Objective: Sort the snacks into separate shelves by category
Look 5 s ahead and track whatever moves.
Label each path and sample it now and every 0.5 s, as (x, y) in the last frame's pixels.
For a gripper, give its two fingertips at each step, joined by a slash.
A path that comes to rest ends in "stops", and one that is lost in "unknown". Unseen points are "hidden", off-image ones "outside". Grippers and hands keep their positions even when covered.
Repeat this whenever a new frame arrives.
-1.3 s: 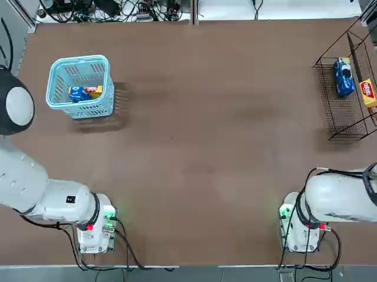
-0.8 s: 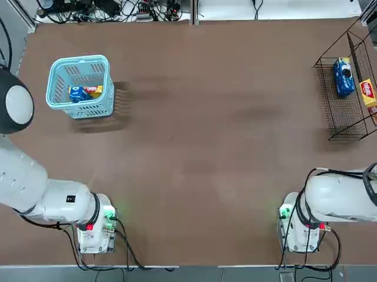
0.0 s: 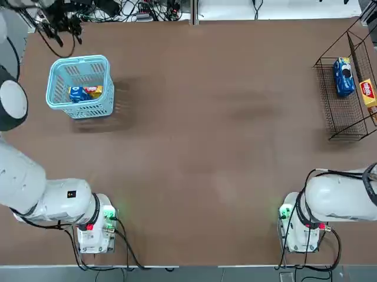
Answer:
blue Oreo cookie box: (81, 96) (81, 96) (81, 96) (81, 96) (81, 96) (81, 96) (81, 96) (81, 96) (79, 93) (73, 76) (83, 57)
left gripper: (62, 46)/(81, 43) (63, 60)/(81, 58) (63, 74)/(81, 72) (64, 88)/(82, 86) (64, 89)/(82, 86) (65, 90)/(83, 88) (67, 92)/(84, 89) (69, 94)/(84, 91) (67, 88)/(81, 85) (57, 66)/(72, 62) (66, 43)/(82, 39)
right gripper: (320, 1)/(345, 4) (318, 1)/(343, 3) (316, 0)/(340, 2) (314, 0)/(338, 2) (312, 0)/(337, 2) (312, 0)/(336, 2) (312, 2)/(337, 3) (313, 3)/(337, 5) (312, 0)/(336, 2) outside outside

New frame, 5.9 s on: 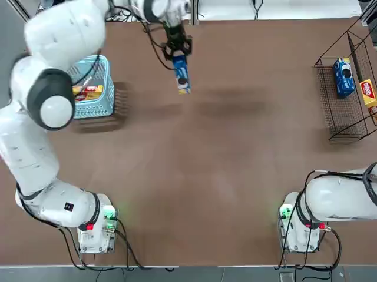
blue Oreo cookie box: (181, 74) (202, 91) stops
left gripper: (171, 61)/(187, 58) (194, 80)/(209, 79) (197, 85)/(211, 84) (196, 86)/(212, 85) (194, 81)/(212, 79) (168, 51)/(188, 50) (110, 23)/(127, 21) (66, 38)/(77, 31) (55, 63)/(65, 46) (67, 73)/(74, 57) (76, 82)/(81, 66)
right gripper: outside outside outside outside outside outside (287, 3)/(310, 5) (262, 10)/(283, 13) (236, 27)/(257, 29) (214, 50)/(233, 50) (203, 64)/(221, 64)

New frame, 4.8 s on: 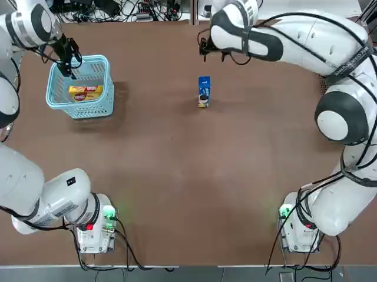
blue Oreo cookie box: (204, 92) (204, 92) (204, 92) (204, 92) (204, 92) (204, 92) (204, 92) (204, 92) (204, 92) (206, 91) (216, 89)
yellow Nabati wafer pack: (86, 93) (86, 93) (86, 93) (86, 93) (86, 93) (86, 93) (86, 93) (84, 90) (81, 85) (73, 82) (68, 52)
left gripper: (74, 79)/(80, 62) (78, 87)/(83, 71) (81, 96)/(86, 80) (84, 98)/(89, 85) (86, 100)/(91, 88) (87, 100)/(92, 89) (88, 98)/(91, 90) (85, 93)/(88, 86) (81, 88)/(84, 80) (75, 84)/(77, 76) (69, 54)/(71, 46)
right gripper: (204, 62)/(223, 62) (201, 68)/(219, 68) (198, 74)/(216, 74) (196, 79)/(214, 79) (196, 81)/(214, 81) (196, 83)/(213, 83) (197, 83)/(212, 83) (198, 84)/(211, 84) (199, 84)/(211, 84) (200, 84)/(213, 84) (210, 79)/(223, 79)

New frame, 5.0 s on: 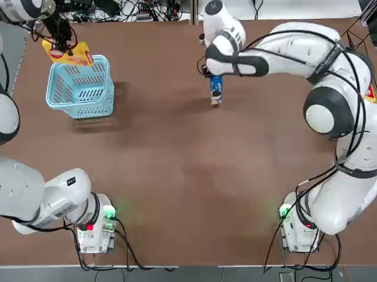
blue Oreo cookie box: (216, 89) (245, 82) (275, 75) (304, 68) (310, 76) (317, 83) (325, 84) (329, 86) (333, 90) (333, 98) (338, 101)
yellow Nabati wafer pack: (68, 52) (83, 49) (99, 46) (114, 42) (129, 44) (133, 45) (136, 46) (139, 46) (142, 45) (150, 48) (161, 53)
left gripper: (69, 54)/(71, 46) (85, 51)/(86, 43) (101, 47)/(102, 40) (117, 44)/(117, 36) (131, 46)/(131, 39) (135, 47)/(134, 39) (138, 47)/(137, 39) (142, 48)/(140, 40) (145, 47)/(143, 39) (153, 50)/(151, 42) (164, 55)/(162, 47)
right gripper: (210, 79)/(223, 79) (238, 74)/(250, 72) (265, 69)/(277, 64) (293, 64)/(305, 56) (299, 73)/(310, 66) (306, 80)/(316, 73) (314, 82)/(323, 75) (318, 85)/(327, 77) (322, 90)/(331, 82) (323, 97)/(332, 89) (328, 101)/(337, 92)

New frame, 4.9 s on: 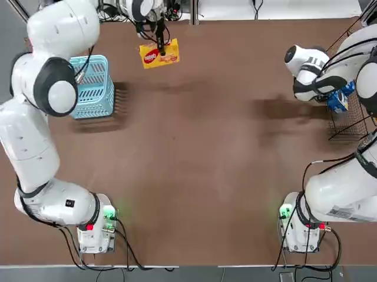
yellow Nabati wafer pack: (160, 53) (166, 52) (174, 56) (189, 64) (203, 71) (210, 78) (213, 83) (215, 89) stops
left gripper: (163, 55)/(161, 48) (169, 54)/(167, 46) (178, 58)/(176, 50) (193, 66)/(190, 58) (207, 74)/(205, 66) (214, 81)/(212, 73) (217, 88)/(214, 78) (219, 94)/(216, 84) (217, 85)/(214, 74) (180, 45)/(178, 35) (128, 20)/(127, 11)
right gripper: (327, 100)/(336, 92) (333, 101)/(340, 91) (330, 103)/(339, 88) (318, 95)/(326, 79) (305, 86)/(314, 70) (299, 75)/(309, 62) (296, 62)/(309, 56) (294, 50)/(310, 49) (287, 39)/(303, 41) (266, 35)/(283, 40) (244, 33)/(261, 41)

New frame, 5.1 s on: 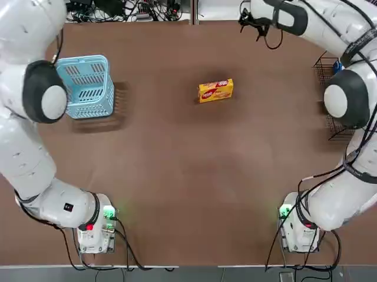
yellow Nabati wafer pack: (216, 90) (216, 90) (216, 90) (216, 90) (216, 90) (216, 90) (217, 90) (218, 89) (219, 89) (248, 73) (277, 56)
left gripper: (117, 18)/(115, 9) (92, 27)/(86, 16) outside outside outside outside outside outside outside outside outside
right gripper: (240, 33)/(257, 41) (216, 40)/(230, 53) (210, 55)/(220, 71) (210, 78)/(213, 89) (212, 82)/(215, 91) (213, 83)/(216, 91) (214, 83)/(216, 90) (214, 82)/(216, 90) (214, 82)/(217, 89) (243, 66)/(245, 73) (272, 49)/(273, 57)

